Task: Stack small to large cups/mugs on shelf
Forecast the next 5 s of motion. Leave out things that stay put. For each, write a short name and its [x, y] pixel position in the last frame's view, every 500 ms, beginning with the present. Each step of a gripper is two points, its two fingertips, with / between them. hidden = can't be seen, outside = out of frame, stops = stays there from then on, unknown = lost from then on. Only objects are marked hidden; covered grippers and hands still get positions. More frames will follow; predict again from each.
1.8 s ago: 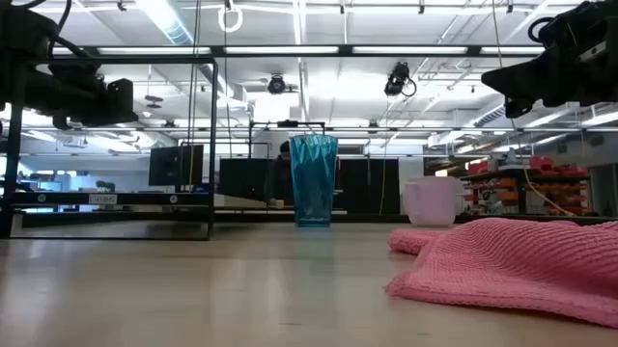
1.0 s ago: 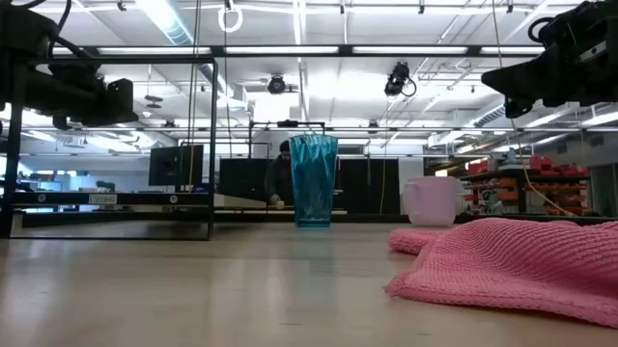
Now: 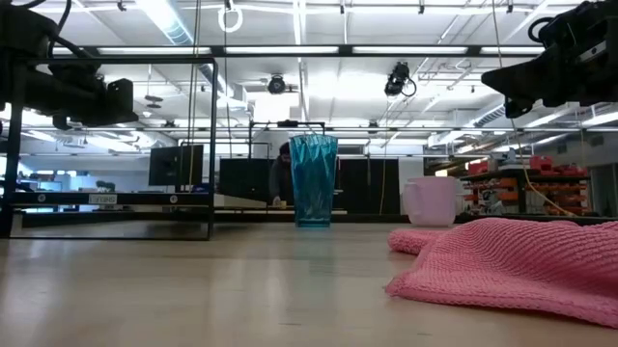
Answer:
robot's left gripper: [136, 117]/[137, 117] [136, 117]/[138, 116] [146, 116]/[147, 113] [160, 51]/[160, 49] [136, 1]/outside outside outside outside [160, 1]/outside [160, 1]/outside [163, 6]/[162, 3]
robot's right gripper: [481, 82]/[481, 82] [481, 82]/[481, 82] [481, 82]/[481, 82] [481, 75]/[480, 75] outside [504, 1]/[504, 2] [479, 8]/[478, 11] [450, 132]/[457, 137] [446, 165]/[453, 168] [453, 172]/[460, 174] [447, 183]/[455, 185]

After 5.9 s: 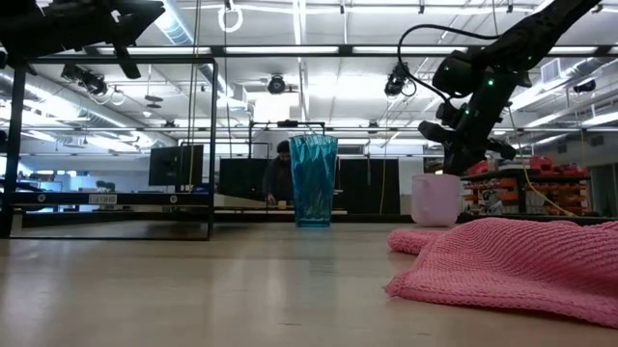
pink mug: [436, 200] [434, 200] [432, 201] [432, 201] [432, 201] [433, 198] [429, 165] [410, 111] [382, 55] [338, 124] [311, 173]
robot's left gripper: [164, 8]/[163, 4] [166, 12]/[164, 8] [165, 12]/[164, 8] [165, 12]/[164, 8] [168, 17]/[167, 13] [168, 18]/[167, 15] [168, 18]/[167, 15] [168, 18]/[168, 16] [168, 18]/[167, 16] [171, 25]/[170, 23] [175, 35]/[174, 33]
robot's right gripper: [444, 178]/[448, 179] [442, 178]/[449, 179] [440, 175]/[448, 177] [443, 171]/[450, 174] [445, 183]/[453, 185] [447, 196]/[452, 197] [443, 181]/[443, 181] [417, 75]/[418, 76] [376, 68]/[376, 68] [328, 141]/[328, 141] [296, 168]/[296, 168]

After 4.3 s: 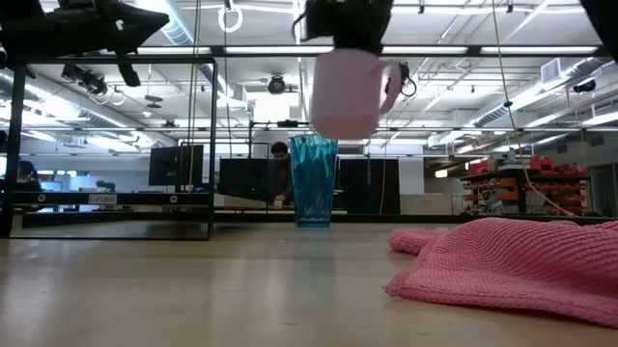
pink mug: [351, 94] [317, 169] [301, 180] [306, 180] [318, 183] [330, 184] [327, 190] [326, 194] [315, 194] [304, 195] [301, 195]
robot's left gripper: [169, 19]/[168, 17] [174, 32]/[173, 30] [180, 41]/[179, 38] [192, 53]/[191, 50] [195, 56]/[194, 54] [194, 55]/[194, 52] [194, 55]/[194, 52] [195, 56]/[194, 52] [192, 48]/[189, 40] [199, 56]/[196, 46] [218, 66]/[216, 57]
robot's right gripper: [339, 106]/[339, 106] [306, 166]/[306, 166] [293, 175]/[293, 175] [294, 176]/[294, 176] [301, 178]/[301, 178] [304, 178]/[304, 178] [306, 183]/[304, 183] [304, 187]/[301, 187] [292, 183]/[289, 182] [285, 138]/[283, 140] [346, 86]/[348, 90]

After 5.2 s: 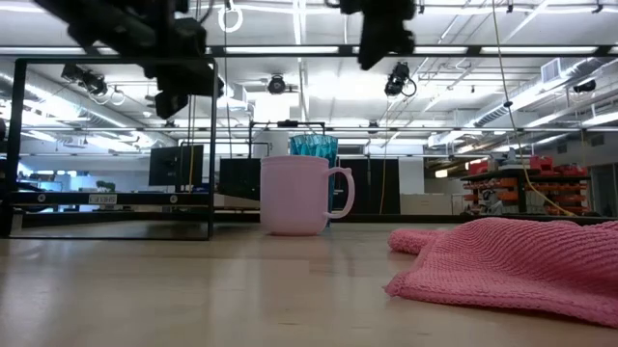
pink mug: [301, 195] [301, 195] [301, 195] [298, 195] [294, 194] [291, 189] [298, 161] [281, 114] [241, 101] [221, 131] [216, 166]
robot's left gripper: [222, 95]/[222, 88] [250, 124]/[252, 119] [271, 164]/[275, 160] [266, 171]/[272, 168] [264, 177]/[271, 174] [273, 174]/[274, 174] [274, 165]/[275, 165] [265, 94]/[265, 94] [212, 87]/[212, 87] [205, 117]/[205, 117] [200, 156]/[201, 156]
robot's right gripper: [363, 66]/[365, 71] [434, 103]/[439, 109] [457, 133]/[460, 137] [452, 132]/[455, 136] [449, 131]/[451, 136] [449, 131]/[451, 136] [449, 132]/[452, 136] [451, 131]/[453, 135] [453, 131]/[454, 135] [453, 131]/[453, 135] [442, 127]/[443, 131]

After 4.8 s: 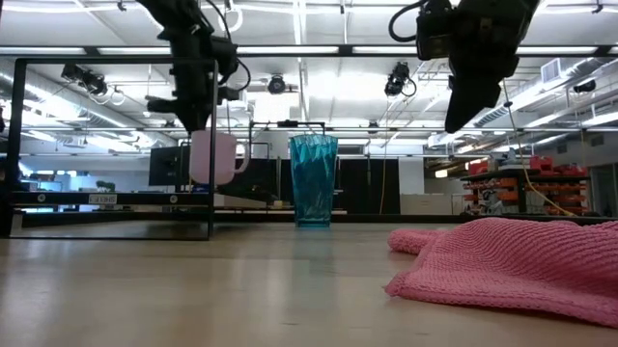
pink mug: [216, 157] [217, 176] stops
robot's left gripper: [200, 143]/[200, 143] [198, 161]/[198, 161] [199, 160]/[199, 160] [197, 157]/[203, 156] [198, 130]/[204, 129] [207, 48]/[210, 43] outside outside outside outside outside
robot's right gripper: [450, 130]/[450, 134] [442, 127]/[443, 131] [442, 127]/[443, 131] [442, 127]/[443, 131] [442, 127]/[443, 131] [442, 127]/[443, 131] [442, 127]/[443, 131] [442, 127]/[444, 132] [480, 131]/[479, 135] [493, 124]/[491, 129] [486, 120]/[484, 126]

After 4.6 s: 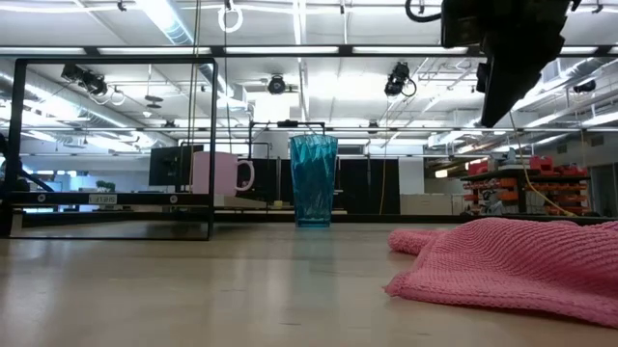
orange mug: hidden hidden hidden hidden hidden hidden hidden hidden [236, 8] [202, 74] [192, 137]
robot's left gripper: outside outside outside outside outside outside outside outside outside [180, 73]/[181, 72] [172, 130]/[174, 130]
robot's right gripper: [489, 123]/[488, 128] [485, 120]/[484, 126] [483, 121]/[482, 126] [483, 120]/[482, 125] [483, 120]/[482, 125] [483, 120]/[482, 125] [479, 121]/[478, 126] [479, 121]/[478, 126] [478, 120]/[477, 125] [476, 119]/[475, 124] [455, 111]/[456, 116]

